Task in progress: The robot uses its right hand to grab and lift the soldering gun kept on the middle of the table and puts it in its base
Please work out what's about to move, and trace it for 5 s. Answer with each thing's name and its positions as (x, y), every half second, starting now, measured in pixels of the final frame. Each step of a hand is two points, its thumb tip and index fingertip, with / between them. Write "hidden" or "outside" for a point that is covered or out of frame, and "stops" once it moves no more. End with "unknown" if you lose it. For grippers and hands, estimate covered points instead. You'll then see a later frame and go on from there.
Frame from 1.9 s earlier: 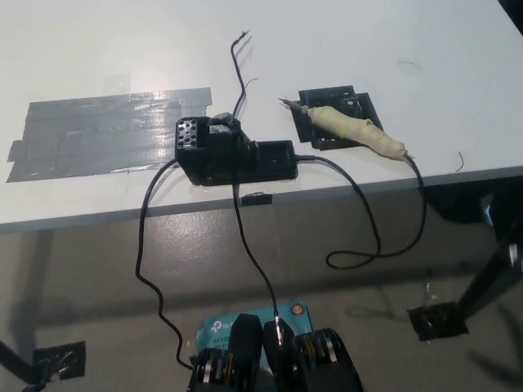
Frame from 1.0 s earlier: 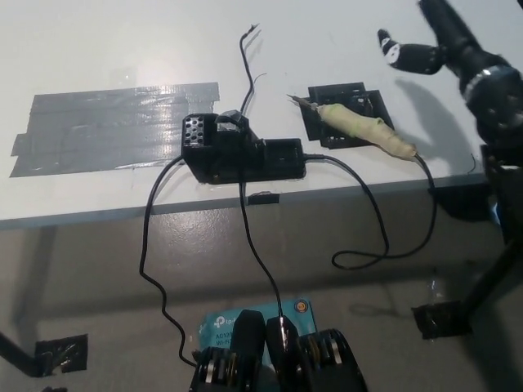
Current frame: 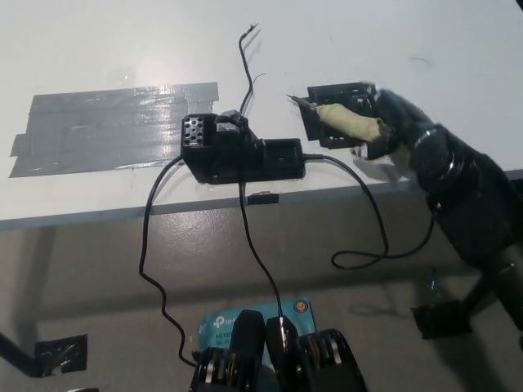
soldering iron with taped yellow handle: (360, 128) (356, 128) (361, 128) (359, 129) (363, 131) (361, 135) (358, 139) (362, 145) (384, 146) (402, 111) (385, 102)
right robot hand: (354, 151)/(366, 88) (366, 166)/(369, 102) (361, 164)/(357, 100) (362, 161)/(362, 108) (365, 154)/(359, 108) (366, 152)/(356, 108) (364, 159)/(358, 116) (368, 164)/(366, 133) (392, 167)/(388, 137) (413, 136)/(408, 102) (404, 127)/(391, 90)
left robot hand: (97, 390)/(88, 390) (109, 386)/(101, 390) (113, 385)/(106, 390) (120, 390)/(111, 390) (126, 390)/(116, 390) (131, 390)/(120, 390) (136, 390)/(124, 390) (134, 390)/(124, 390) outside outside outside

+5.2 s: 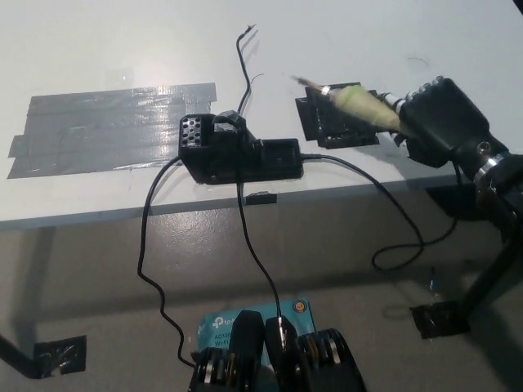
soldering iron with taped yellow handle: (372, 112) (347, 99) (324, 85) (329, 109) (329, 112) (323, 115) (315, 116) (307, 111) (297, 108) (280, 114) (274, 113)
right robot hand: (395, 135)/(377, 98) (381, 119)/(347, 82) (361, 100)/(321, 68) (364, 120)/(329, 91) (364, 122)/(329, 95) (360, 126)/(324, 99) (350, 127)/(316, 100) (343, 121)/(309, 95) (333, 116)/(300, 91) (315, 121)/(283, 97) (310, 120)/(277, 96)
left robot hand: outside outside outside outside outside outside outside outside (130, 378)/(137, 390) (133, 375)/(143, 390) (147, 372)/(155, 390)

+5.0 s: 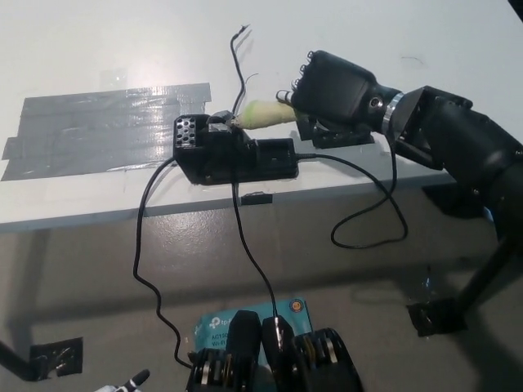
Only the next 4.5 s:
soldering iron with taped yellow handle: (274, 113) (266, 109) (257, 106) (247, 101) (257, 102) (288, 107) (288, 106) (288, 106) (293, 107) (292, 108)
black soldering iron base: (231, 153) (224, 153) (219, 153) (215, 151) (219, 151) (232, 152) (232, 152) (232, 152) (238, 152) (236, 153)
right robot hand: (310, 120)/(277, 96) (301, 116)/(268, 91) (291, 111)/(258, 86) (280, 106)/(247, 80) (276, 116)/(237, 84) (274, 146)/(221, 101) (274, 145)/(225, 90) (233, 131)/(180, 65) (271, 135)/(222, 47) outside
left robot hand: (147, 372)/(155, 390) (151, 370)/(161, 390) (153, 366)/(165, 390) (154, 366)/(167, 390) (154, 367)/(166, 390) (153, 369)/(163, 390) (150, 372)/(159, 390) (147, 380)/(153, 390) (143, 385)/(147, 390) outside

